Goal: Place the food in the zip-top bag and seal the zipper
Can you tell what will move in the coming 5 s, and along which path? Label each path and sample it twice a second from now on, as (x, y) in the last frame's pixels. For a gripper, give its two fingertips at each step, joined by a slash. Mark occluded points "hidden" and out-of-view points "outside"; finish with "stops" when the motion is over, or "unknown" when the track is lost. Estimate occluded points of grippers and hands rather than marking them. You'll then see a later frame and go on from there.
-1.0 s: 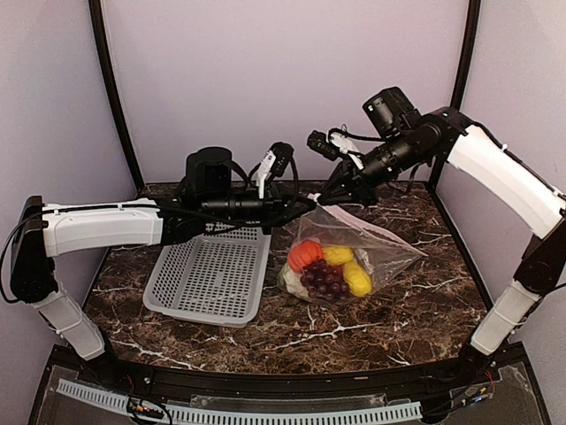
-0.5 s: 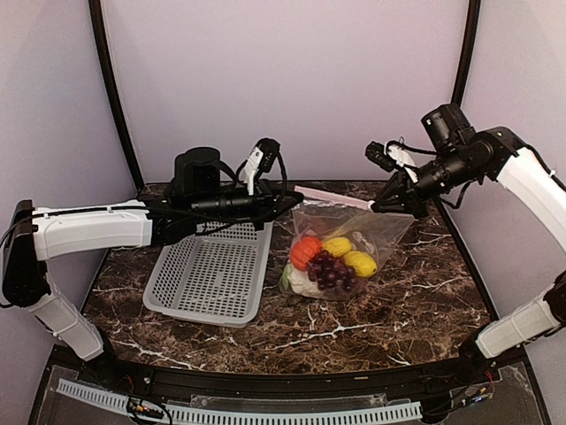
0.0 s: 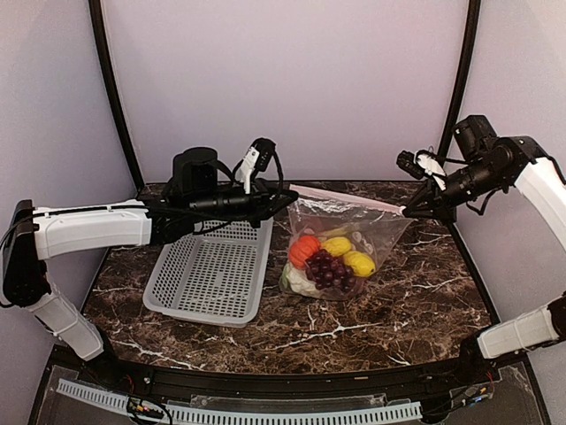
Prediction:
clear zip-top bag of food: (341, 243) (340, 244) (334, 245) (333, 246) (332, 246) (332, 248) stops
robot's left gripper: (295, 195)/(295, 195) (292, 195)/(292, 195) (285, 195)/(285, 195) (285, 193)/(285, 193) (285, 193)/(285, 193) (271, 134)/(288, 147) (368, 177)/(379, 193) (379, 196)/(387, 212) (384, 205)/(389, 216) (389, 213)/(390, 216) (386, 213)/(387, 215)
robot's right gripper: (406, 213)/(407, 211) (413, 216)/(413, 214) (406, 242)/(409, 231) (402, 237)/(401, 224) (398, 232)/(398, 231) (397, 222)/(397, 221) (394, 224)/(394, 223) (391, 223)/(391, 223) (390, 222)/(390, 222) (388, 221)/(388, 220) (393, 216)/(393, 216)

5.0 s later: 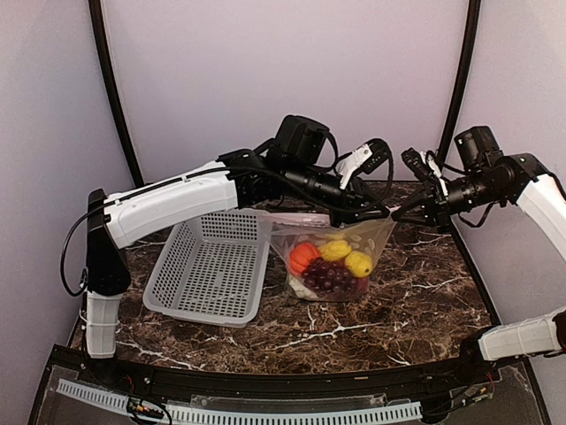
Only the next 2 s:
clear zip-top bag of food: (330, 251) (348, 252) (348, 251) (346, 245) (356, 203)
robot's left gripper: (384, 213)/(385, 215) (308, 223)/(309, 225) (283, 226)/(284, 229) (279, 223)/(280, 225) (304, 166)/(306, 168)
robot's right gripper: (394, 215)/(394, 215) (408, 206)/(408, 205) (408, 206)/(408, 205) (405, 204)/(405, 203) (404, 158)/(404, 157)

